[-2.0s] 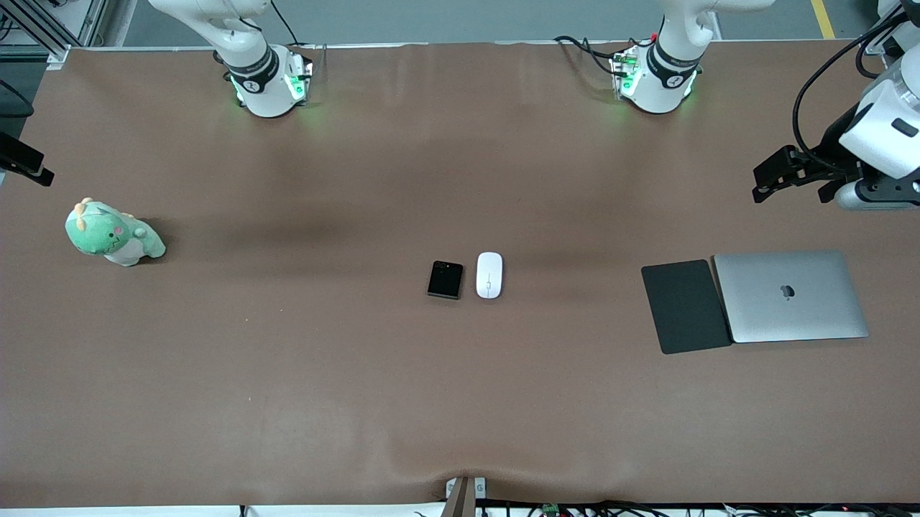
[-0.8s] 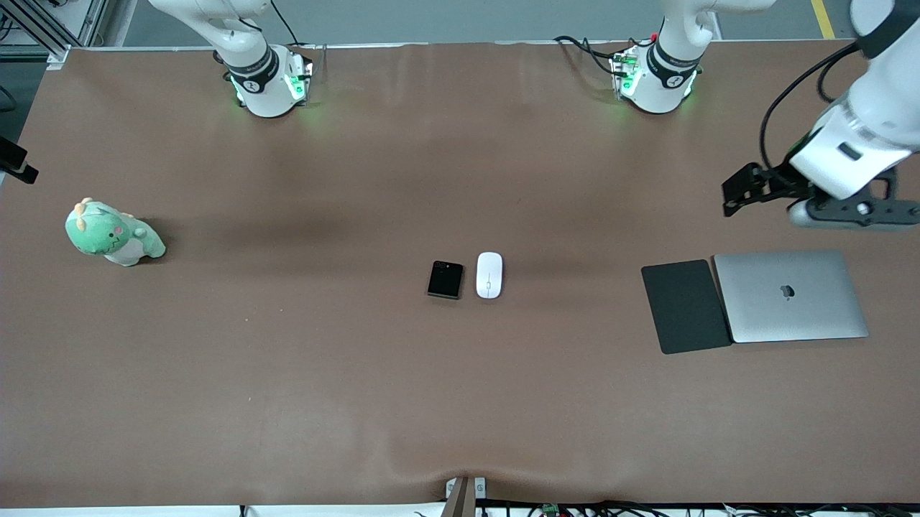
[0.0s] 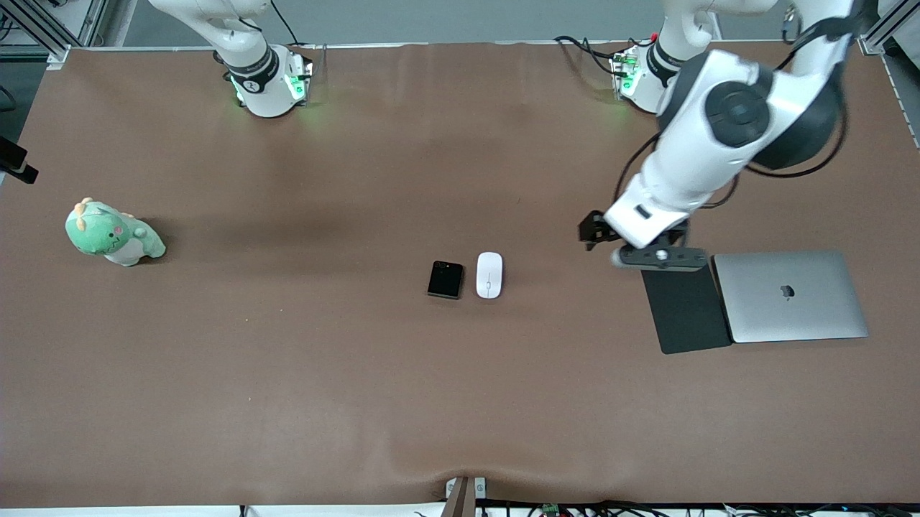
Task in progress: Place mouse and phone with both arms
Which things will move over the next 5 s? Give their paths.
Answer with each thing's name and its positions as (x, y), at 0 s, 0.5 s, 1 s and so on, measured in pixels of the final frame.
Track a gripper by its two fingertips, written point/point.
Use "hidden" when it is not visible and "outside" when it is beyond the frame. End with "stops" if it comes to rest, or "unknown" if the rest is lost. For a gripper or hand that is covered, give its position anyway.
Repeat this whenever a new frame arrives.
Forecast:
white computer mouse: (489, 274) (489, 274) (489, 274) (489, 274) (489, 274) hidden hidden (489, 274) (510, 292) (567, 307) (631, 318)
robot's left gripper: (590, 246)/(640, 249) (524, 260)/(568, 259) (492, 264)/(532, 263) (482, 272)/(520, 271) (476, 276)/(513, 274) (475, 278)/(511, 277) (474, 279)/(510, 276) (476, 278)/(500, 275) (490, 292)/(514, 288) (551, 308)/(575, 301) (623, 327)/(647, 320)
robot's right gripper: outside/(32, 178) outside/(32, 178) outside/(31, 178) outside/(47, 185) (30, 203)/(86, 202) (131, 235)/(187, 224) (256, 248)/(307, 240) (338, 267)/(384, 257) (374, 273)/(417, 264) (408, 280)/(448, 271) (424, 284)/(461, 278)

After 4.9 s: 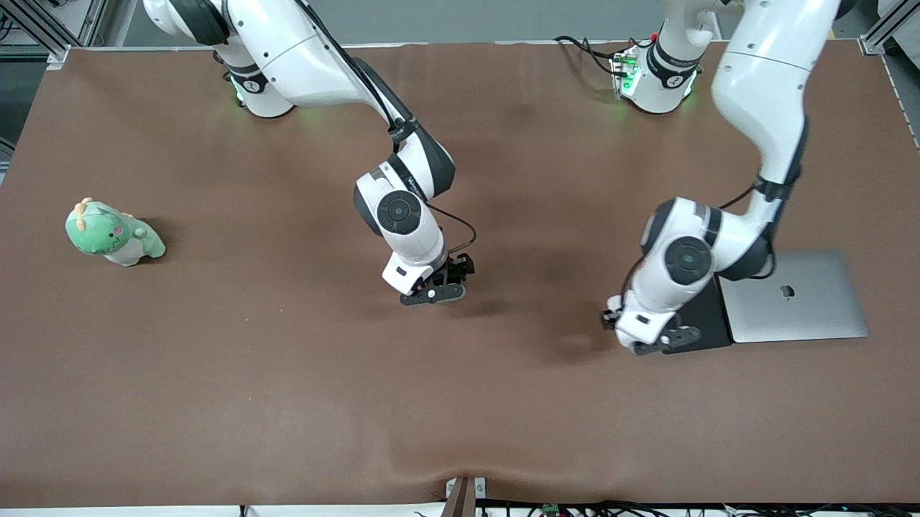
white computer mouse: (624, 317) (676, 319) (684, 314) (681, 311) stops
small black phone: (446, 280) (446, 280) (446, 280) (446, 280) (416, 279) (347, 277) (279, 275) (205, 271) (208, 269) (200, 262) (188, 256)
robot's left gripper: (613, 325)/(637, 318) (663, 325)/(689, 321) (674, 317)/(698, 314) (667, 312)/(691, 309) (664, 312)/(695, 309) (664, 317)/(703, 315) (665, 302)/(710, 302) (690, 265)/(744, 264) (713, 231)/(774, 232) (703, 199)/(766, 202) (714, 193)/(775, 195)
robot's right gripper: (424, 284)/(462, 277) (425, 281)/(462, 277) (427, 282)/(464, 279) (428, 282)/(464, 279) (429, 283)/(460, 279) (379, 274)/(416, 276) (268, 266)/(309, 267) (181, 267)/(218, 263) (192, 268)/(225, 264) (189, 262)/(220, 258) (169, 255)/(198, 250)

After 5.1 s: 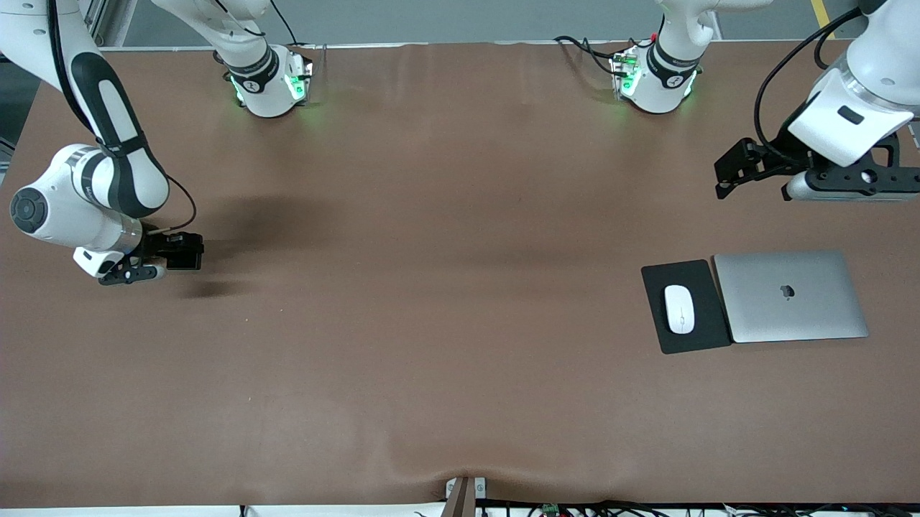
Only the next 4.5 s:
robot's left gripper: (720, 194)/(781, 195) (730, 195)/(791, 197) (731, 194)/(792, 196) (735, 192)/(796, 194) (744, 191)/(805, 192) (797, 188)/(859, 188) (795, 187)/(858, 187) (791, 186)/(854, 187) stops
robot's right gripper: (170, 254)/(199, 249) (178, 251)/(207, 246) (181, 251)/(210, 247) (180, 251)/(211, 246) (165, 256)/(200, 251) (131, 255)/(173, 254) (68, 226)/(123, 225) (44, 222)/(102, 222) (46, 199)/(104, 199) (36, 189)/(95, 189)

